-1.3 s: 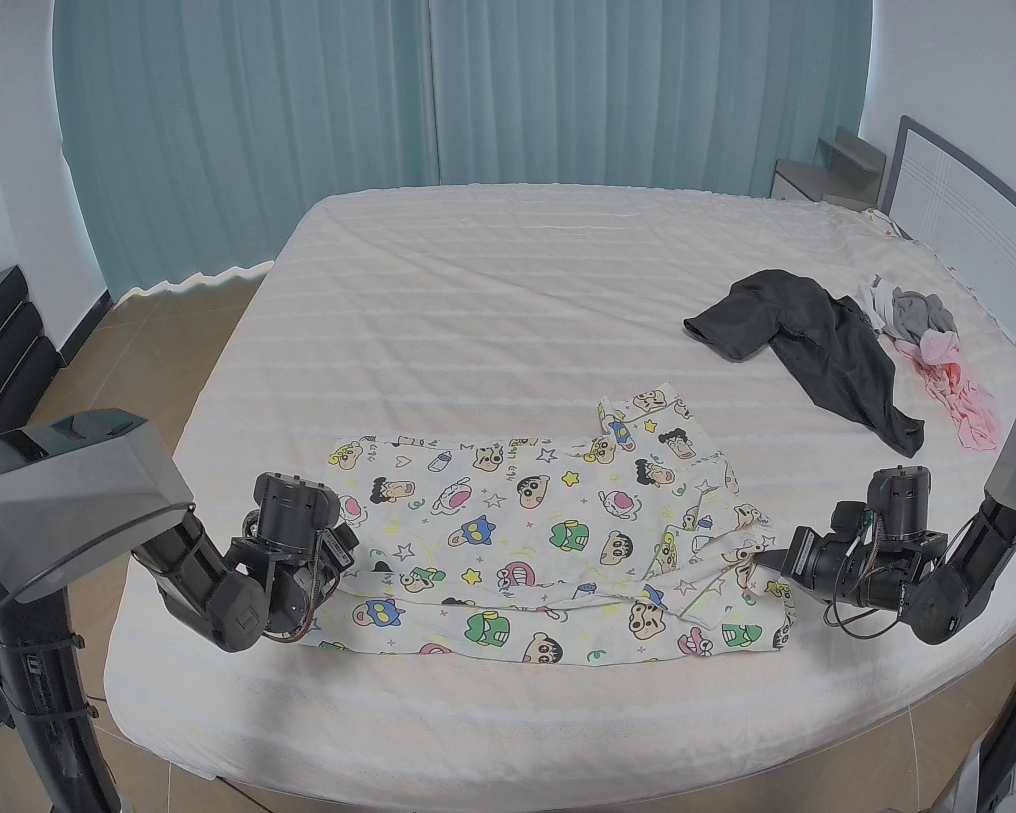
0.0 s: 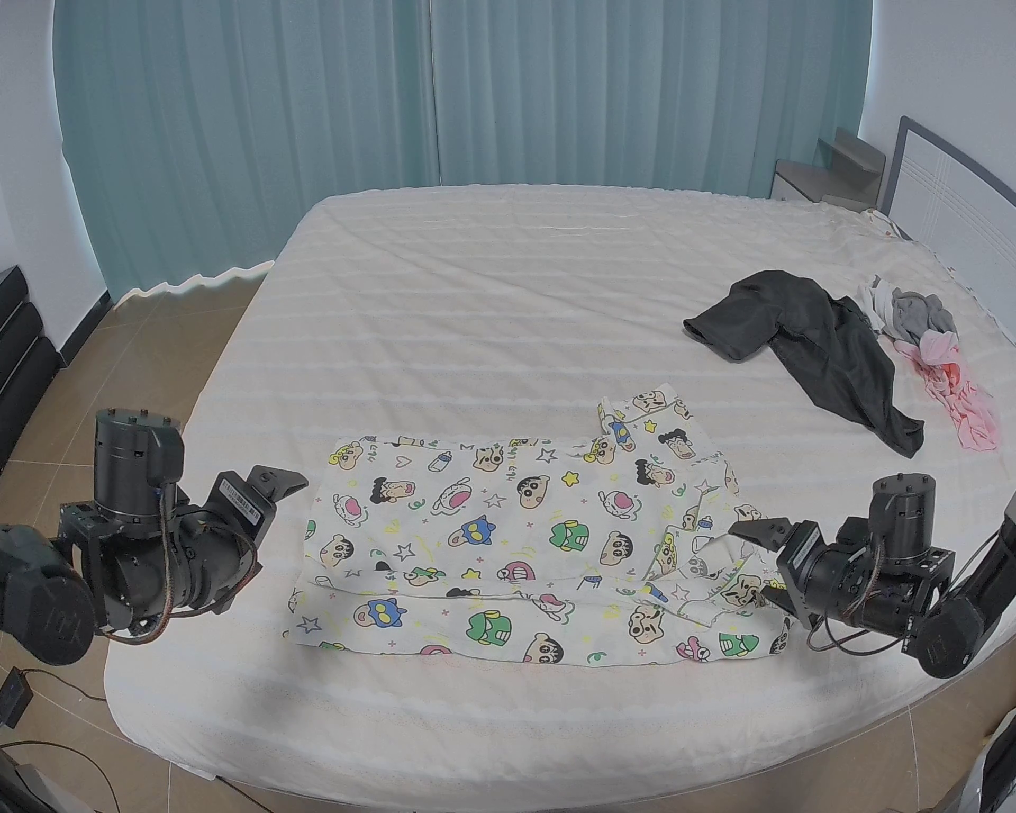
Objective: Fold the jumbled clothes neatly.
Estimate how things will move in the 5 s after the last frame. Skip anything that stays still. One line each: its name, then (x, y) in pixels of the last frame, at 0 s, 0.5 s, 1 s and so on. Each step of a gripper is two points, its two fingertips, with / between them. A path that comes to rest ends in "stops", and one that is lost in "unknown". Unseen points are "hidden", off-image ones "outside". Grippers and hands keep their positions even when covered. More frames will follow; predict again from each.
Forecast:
robot's left gripper: (256, 561)/(297, 481) (249, 580)/(288, 499) (252, 587)/(291, 507) (252, 587)/(292, 508) (253, 589)/(293, 510) (255, 593)/(295, 515) (257, 597)/(298, 520) stops
robot's right gripper: (735, 520)/(764, 580) (701, 562)/(735, 616) (696, 561)/(725, 617) (704, 581)/(713, 598) (712, 559)/(714, 562) (704, 504)/(706, 506) (702, 487)/(704, 490) (710, 531)/(712, 533) (711, 591)/(714, 593) (700, 622)/(703, 624) (670, 614)/(735, 655)

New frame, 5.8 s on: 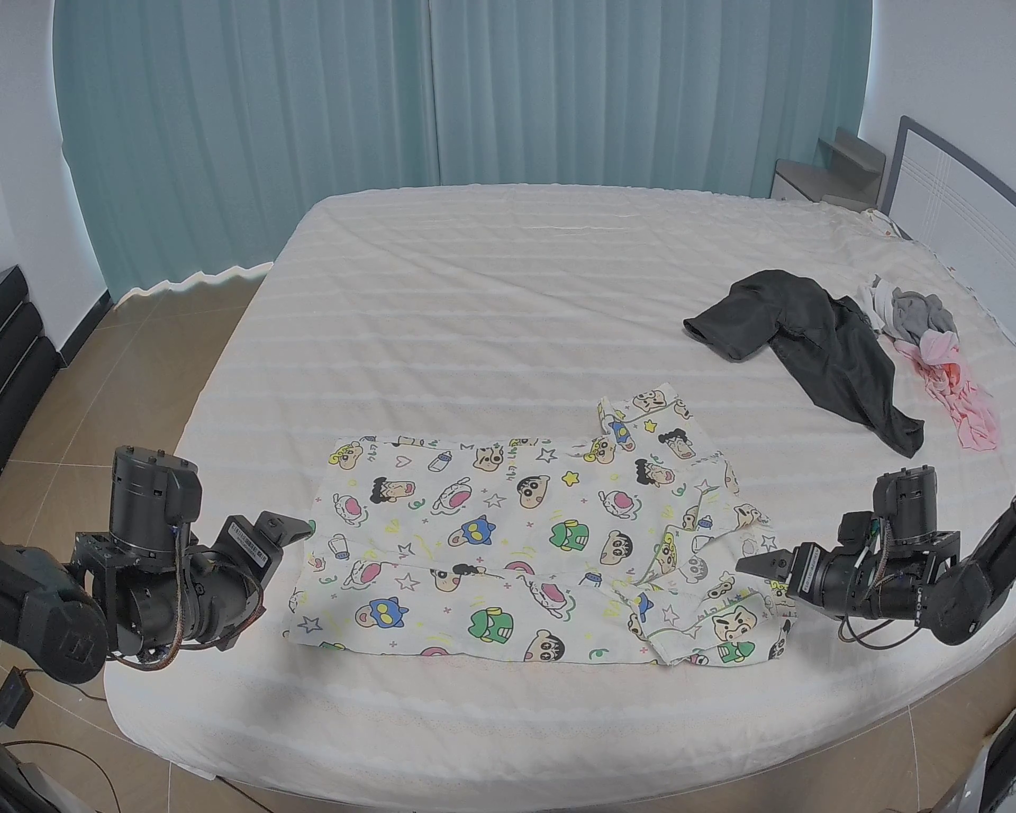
robot's right gripper: (739, 559)/(788, 586) (718, 567)/(766, 590) (741, 580)/(744, 582) (752, 593)/(754, 594) (763, 625)/(767, 627) (737, 591)/(786, 614) (608, 585)/(670, 604) (550, 606)/(618, 623) (547, 593)/(618, 611) (553, 566)/(625, 583) (552, 568)/(623, 586)

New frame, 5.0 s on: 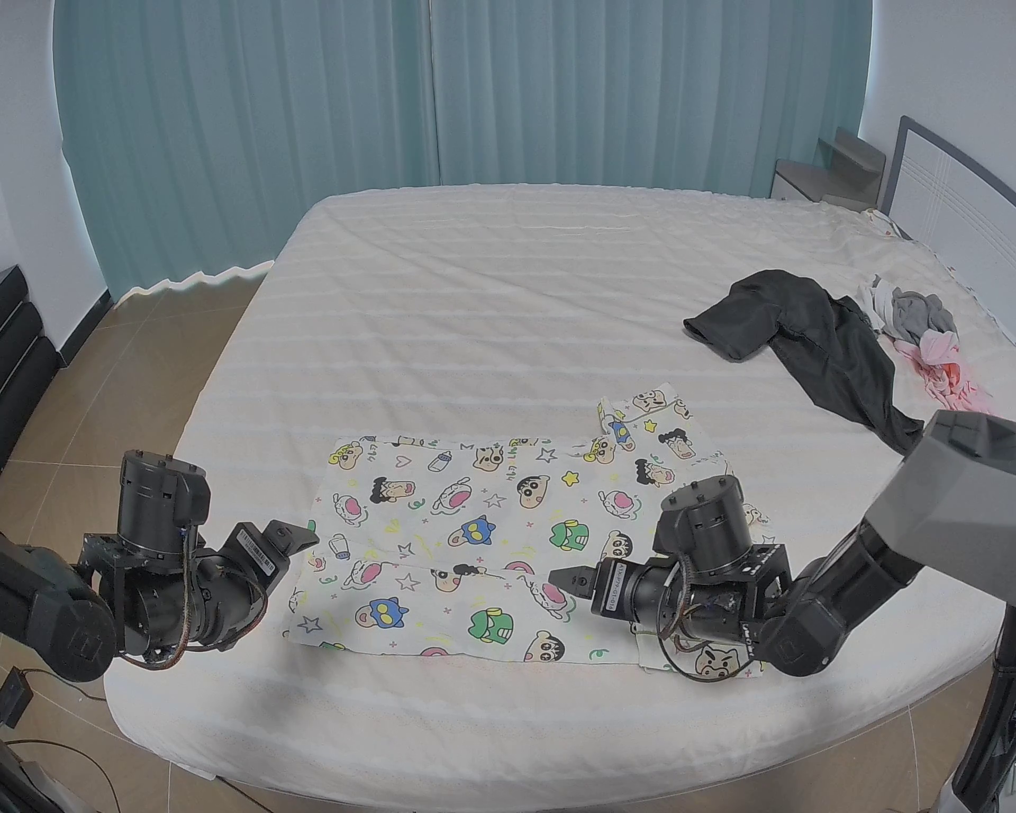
robot's left gripper: (261, 607)/(309, 538) (258, 556)/(331, 546) (279, 557)/(335, 570) (295, 565)/(346, 576) (300, 568)/(351, 579) (322, 584)/(324, 585) (309, 596)/(312, 596) (296, 602)/(298, 602) (287, 601)/(323, 607) (273, 574)/(328, 567) (271, 563)/(317, 531)
robot's right gripper: (552, 568)/(623, 586) (627, 591)/(693, 608) (733, 620)/(775, 634) (736, 629)/(776, 641) (735, 630)/(775, 643) (733, 634)/(771, 646) (733, 635)/(771, 647) (733, 635)/(771, 647) (731, 634)/(771, 646) (743, 589)/(791, 601) (719, 576)/(769, 575)

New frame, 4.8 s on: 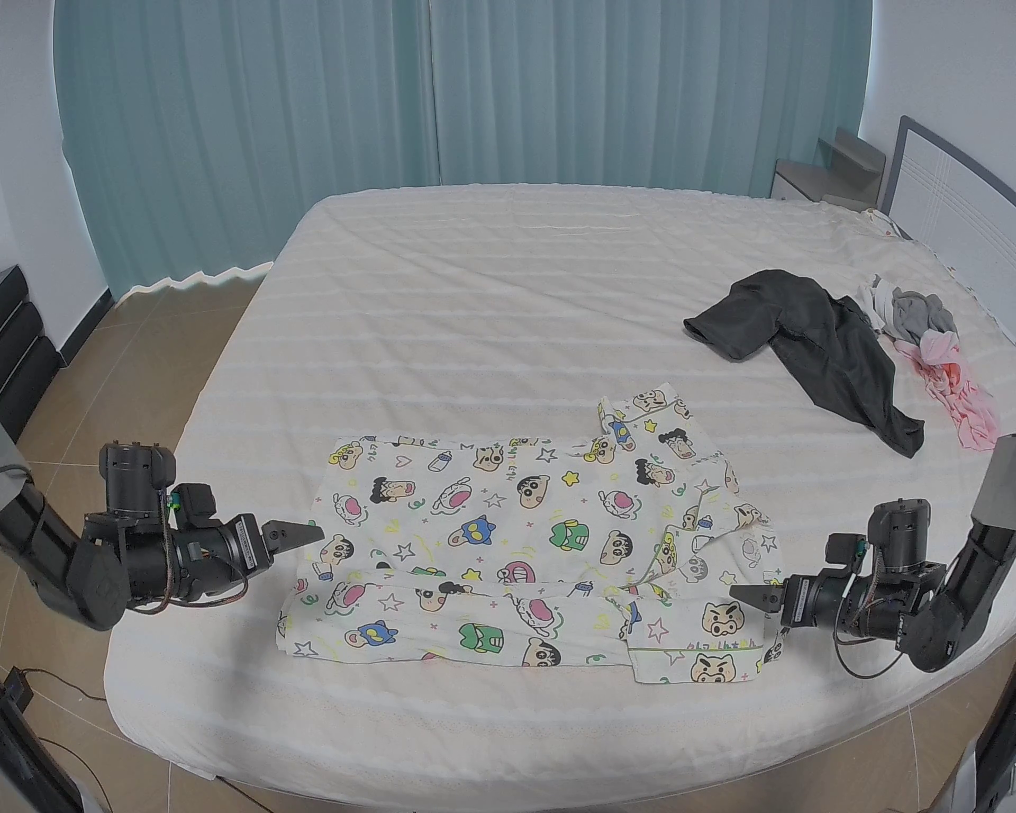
white cartoon-print pajama shirt: (541, 549) (541, 549) (541, 548) (541, 547) (541, 543) (541, 545) (541, 549) (542, 569) (542, 588) (543, 603) (543, 603)
robot's left gripper: (267, 559)/(316, 532) (284, 581)/(331, 552) (285, 583)/(333, 554) (287, 584)/(334, 555) (288, 585)/(337, 557) (290, 584)/(338, 557) (293, 582)/(337, 546) (291, 578)/(336, 543) (286, 520)/(335, 497) (294, 509)/(345, 501) (318, 522)/(368, 515)
robot's right gripper: (733, 582)/(783, 583) (699, 585)/(747, 582) (721, 594)/(723, 593) (722, 568)/(724, 567) (722, 540)/(724, 539) (716, 540)/(729, 539) (721, 528)/(768, 535) (732, 519)/(778, 527) (729, 519)/(776, 527) (718, 529)/(768, 535) (715, 530)/(764, 537)

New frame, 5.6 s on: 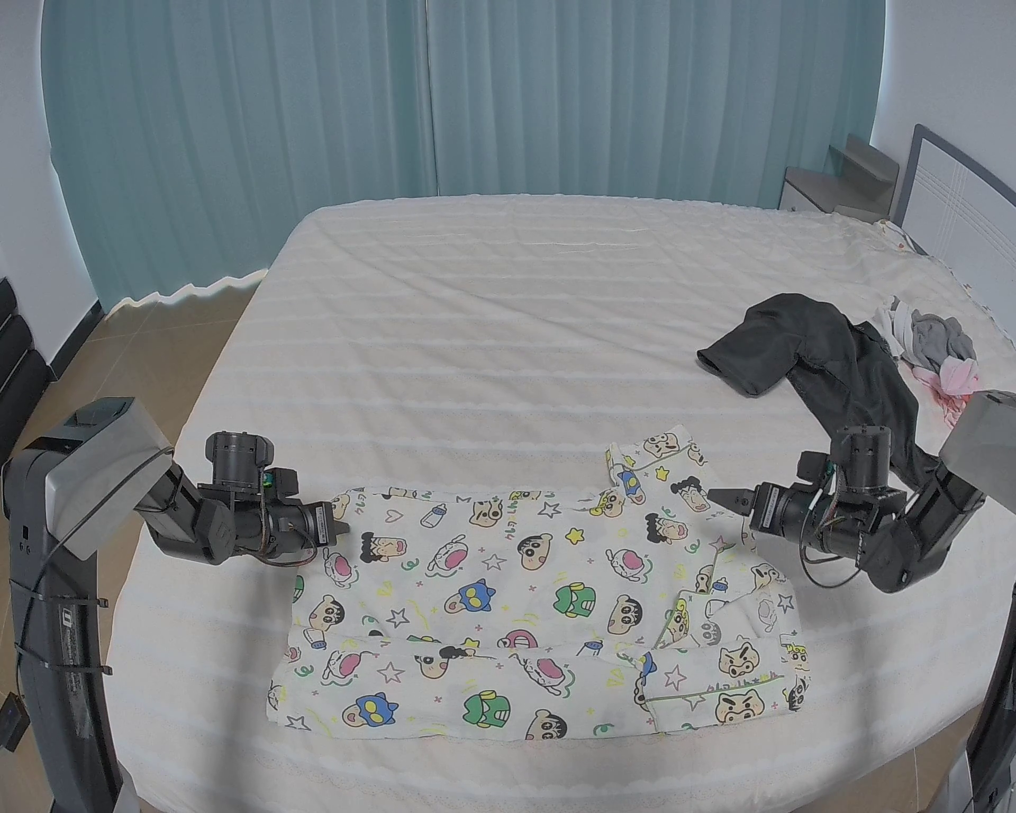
robot's left gripper: (339, 524)/(341, 523) (327, 512)/(329, 511) (330, 514)/(333, 514) (330, 514)/(333, 514) (324, 499)/(326, 499) (315, 510)/(346, 502) (314, 488)/(365, 469) (329, 500)/(371, 485) (344, 492)/(346, 491) (334, 482)/(336, 482) (324, 480)/(326, 479)
robot's right gripper: (709, 486)/(758, 499) (689, 467)/(739, 484) (664, 477)/(713, 493) (689, 476)/(691, 477) (699, 470)/(702, 471) (697, 472)/(699, 473) (694, 474)/(696, 475) (694, 474)/(696, 475) (697, 470)/(699, 471) (705, 462)/(707, 463) (718, 467)/(721, 469)

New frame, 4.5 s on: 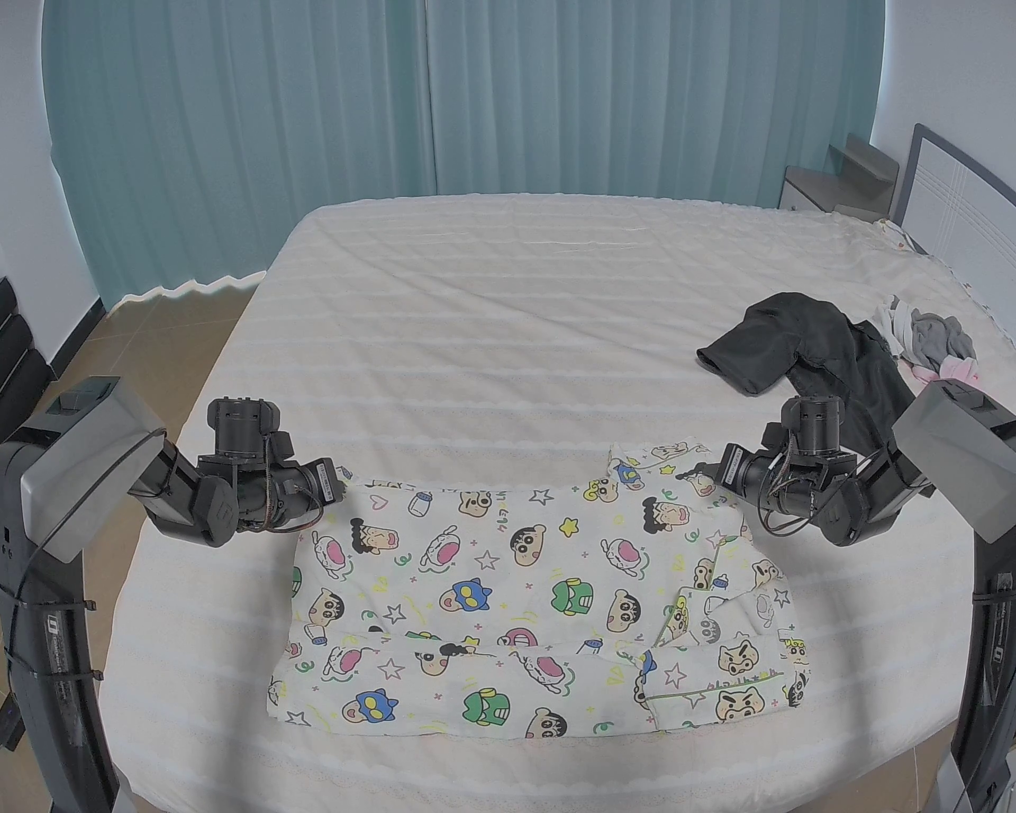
white cartoon-print pajama shirt: (541, 602) (540, 604) (541, 613) (541, 615) (541, 615) (540, 611) (540, 615) (540, 631) (540, 651) (541, 660) (541, 661)
robot's left gripper: (334, 482)/(336, 482) (324, 480)/(326, 479) (331, 485)/(333, 485) (336, 492)/(339, 492) (337, 497)/(339, 496) (328, 480)/(330, 480) (322, 485)/(325, 484) (314, 512)/(316, 512) (308, 552)/(311, 552) (312, 588)/(323, 588) (275, 579)/(334, 568)
robot's right gripper: (705, 462)/(707, 463) (718, 467)/(721, 469) (709, 469)/(712, 471) (663, 481)/(708, 504) (674, 503)/(681, 507) (699, 493)/(702, 494) (714, 503)/(716, 504) (729, 531)/(731, 531) (737, 592)/(739, 592) (717, 638)/(745, 628) (741, 625)/(791, 616)

